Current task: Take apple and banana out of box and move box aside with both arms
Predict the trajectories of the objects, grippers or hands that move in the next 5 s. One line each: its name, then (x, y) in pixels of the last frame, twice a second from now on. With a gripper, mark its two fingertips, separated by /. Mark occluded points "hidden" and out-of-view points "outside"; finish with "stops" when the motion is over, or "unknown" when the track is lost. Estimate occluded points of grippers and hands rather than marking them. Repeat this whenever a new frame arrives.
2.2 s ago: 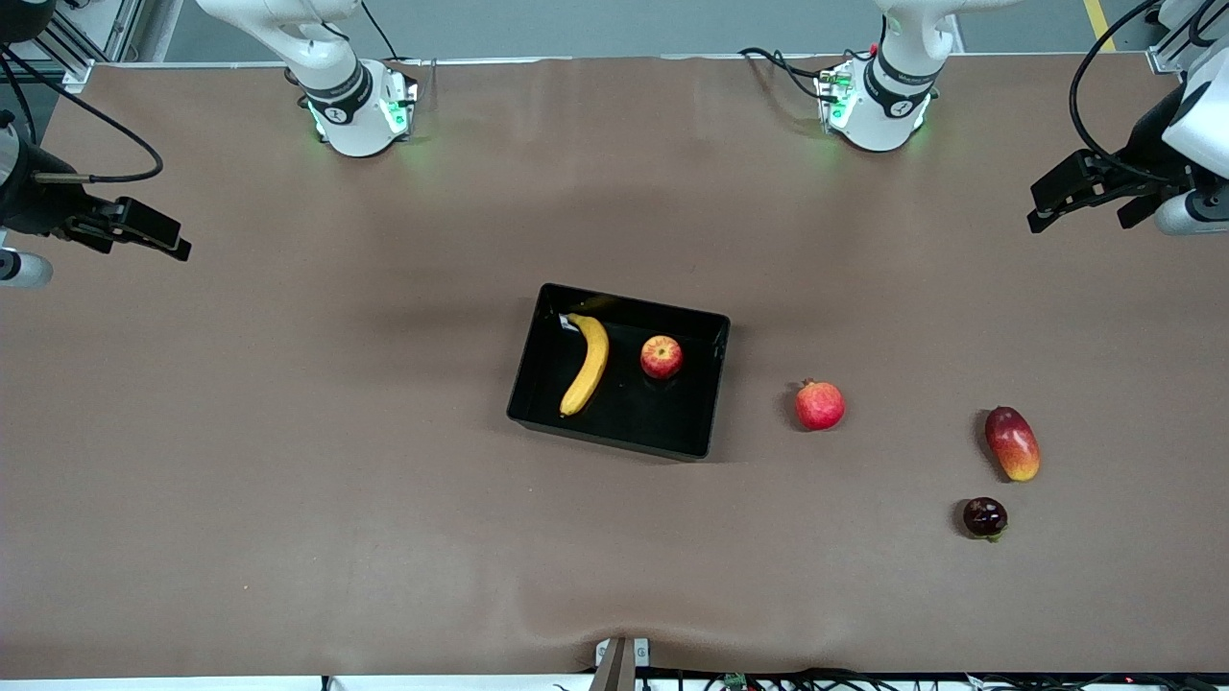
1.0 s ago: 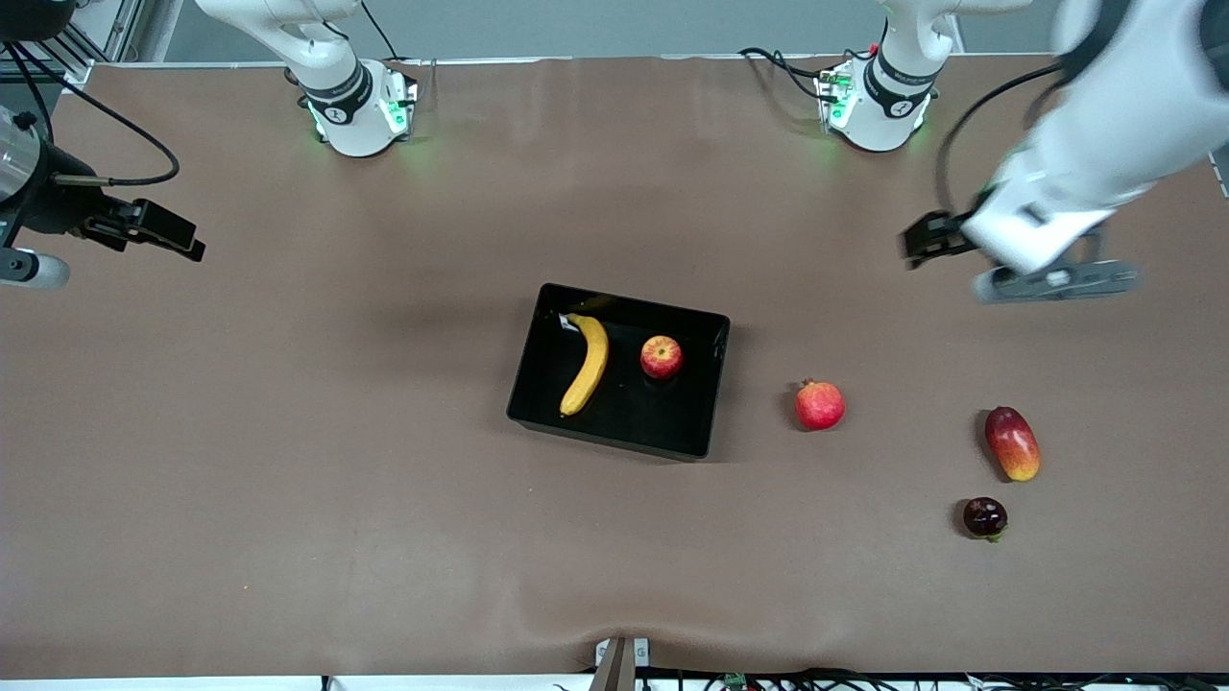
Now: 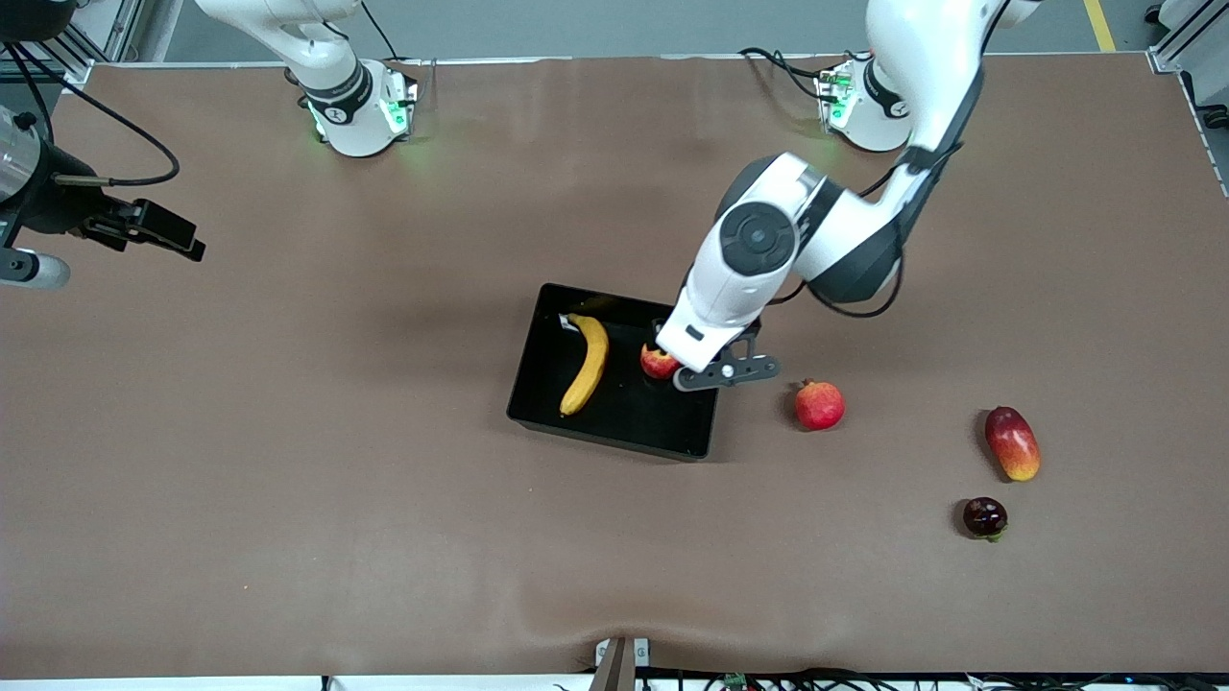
red-yellow apple: (661, 357) hidden hidden hidden (671, 370) (727, 392) (834, 397) (895, 395) (906, 393) (891, 392) (890, 393)
robot's left gripper: (664, 349)/(722, 341) (644, 360)/(696, 348) (639, 363)/(688, 349) (643, 363)/(683, 352) (638, 377)/(676, 368) (713, 396)/(756, 380) (823, 409)/(866, 390) (891, 404)/(931, 386) (896, 400)/(932, 387) (876, 401)/(910, 389) (877, 412)/(925, 394)
robot's right gripper: (129, 244)/(200, 253) (129, 244)/(200, 253) (131, 243)/(201, 252) (137, 244)/(207, 253) (140, 247)/(209, 257) (145, 253)/(214, 261) (153, 257)/(222, 264) (154, 257)/(223, 264) stops

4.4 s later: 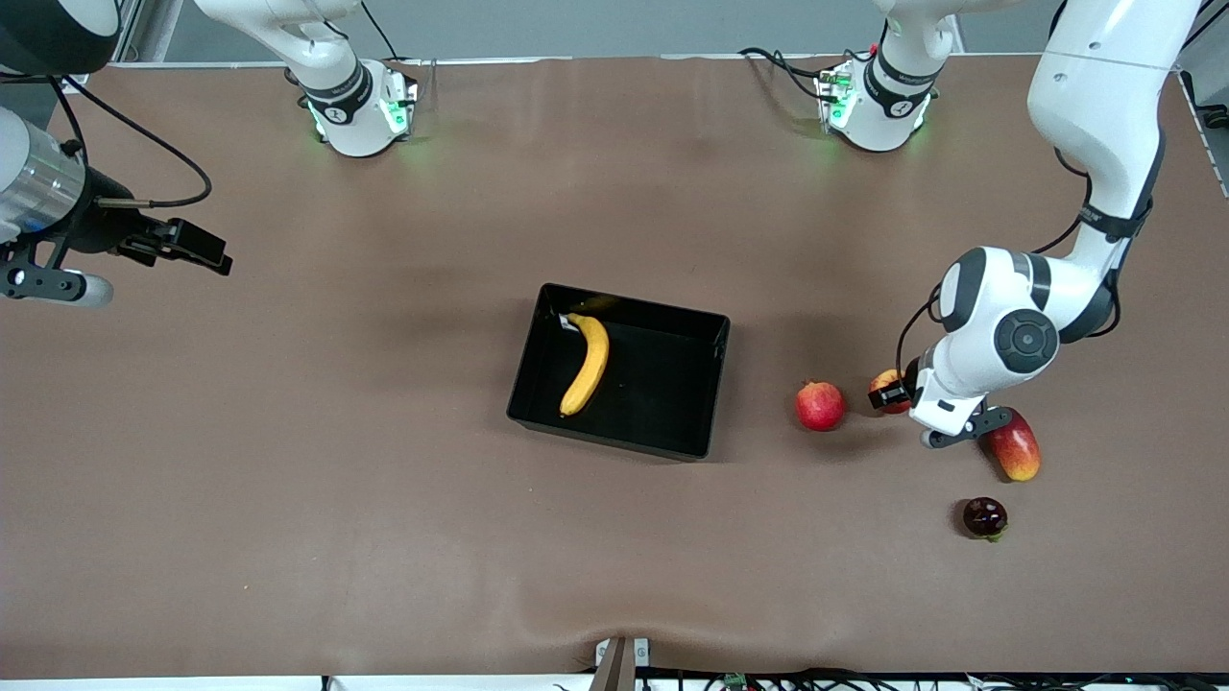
yellow banana: (588, 363) (588, 363) (588, 363) (588, 363) (588, 363) (588, 363) (588, 363) (596, 375) (599, 391) (654, 404) (770, 417)
robot's left gripper: (879, 400)/(913, 388) (872, 407)/(918, 390) (852, 395)/(909, 382) (694, 349)/(755, 351) (593, 350)/(648, 357) (574, 355)/(624, 362) (581, 362)/(629, 365) (594, 369)/(614, 370) (596, 386)/(617, 387) (630, 392)/(655, 391) (761, 425)/(788, 423)
robot's right gripper: (158, 259)/(226, 267) (161, 261)/(229, 269) (163, 262)/(231, 271) (163, 263)/(231, 271) (164, 263)/(231, 271) (166, 264)/(234, 272) (167, 264)/(234, 272) (167, 264)/(235, 272) (168, 264)/(235, 272) (210, 265)/(276, 277) (263, 309)/(326, 317)

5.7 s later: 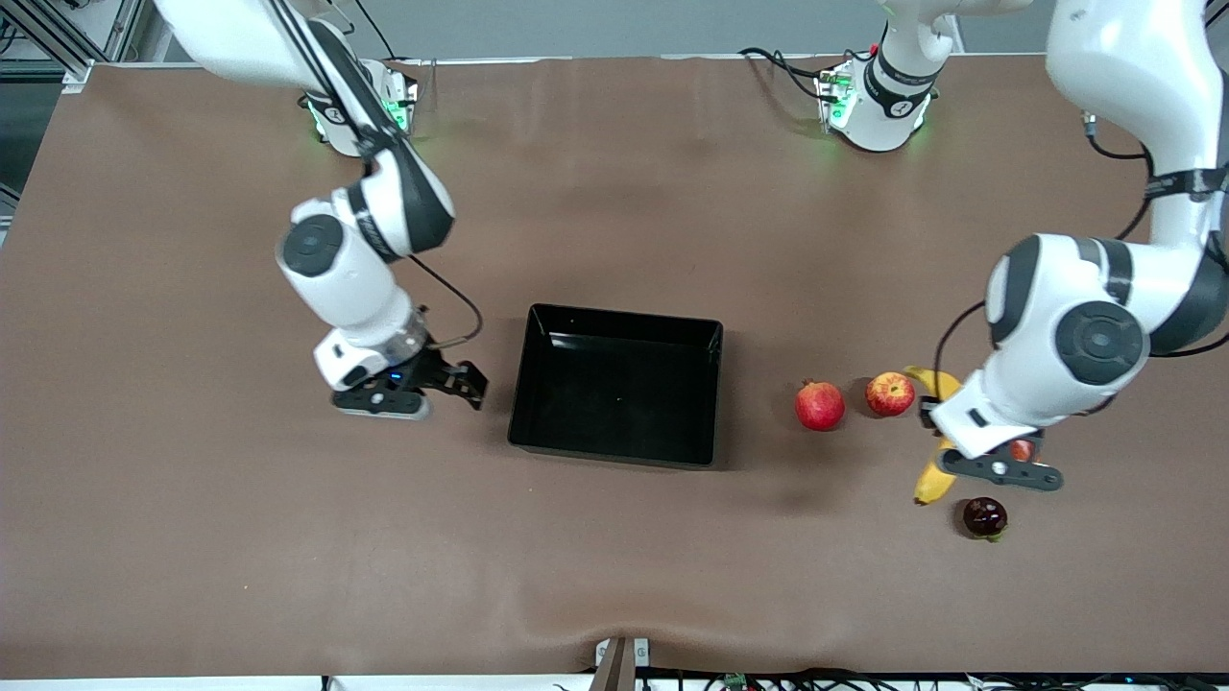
black rectangular box: (616, 384) (616, 384) (620, 385) (622, 381) (586, 375) (473, 369) (330, 362) (262, 398) (239, 416) (247, 422) (256, 427)
robot's left gripper: (938, 431)/(965, 436) (940, 430)/(963, 438) (946, 442)/(967, 452) (930, 452)/(951, 462) (941, 453)/(997, 480) (968, 407)/(1037, 428) (1010, 349)/(1092, 361) (1058, 302)/(1149, 311) (1056, 242)/(1144, 244) (1041, 210)/(1128, 207) (1031, 213)/(1116, 209)
robot's right gripper: (423, 401)/(476, 405) (501, 406)/(549, 408) (520, 396)/(561, 396) (536, 393)/(540, 393) (493, 386)/(496, 386) (380, 363)/(383, 363) (174, 376)/(177, 376) (108, 408)/(111, 408) (166, 434)/(168, 434) (170, 437)/(172, 437) (155, 442)/(183, 443)

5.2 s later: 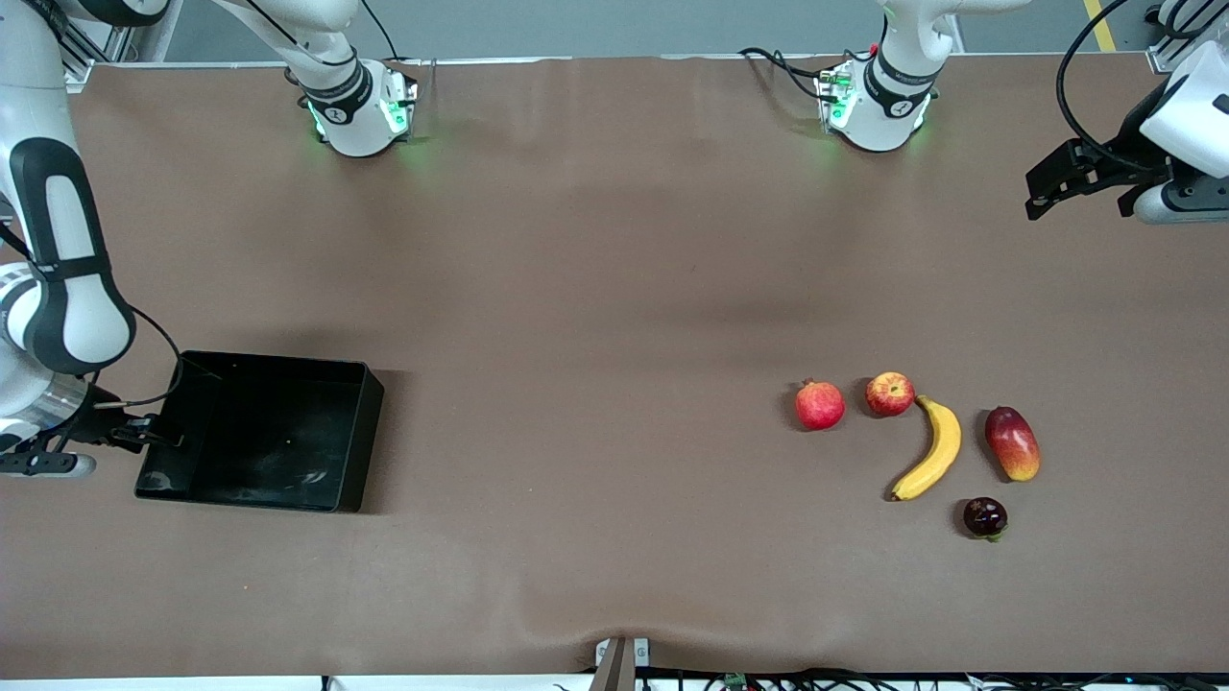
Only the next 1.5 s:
robot's right gripper: (141, 447)/(184, 447) (102, 419)/(158, 413) (86, 320)/(151, 316) (102, 244)/(171, 248)

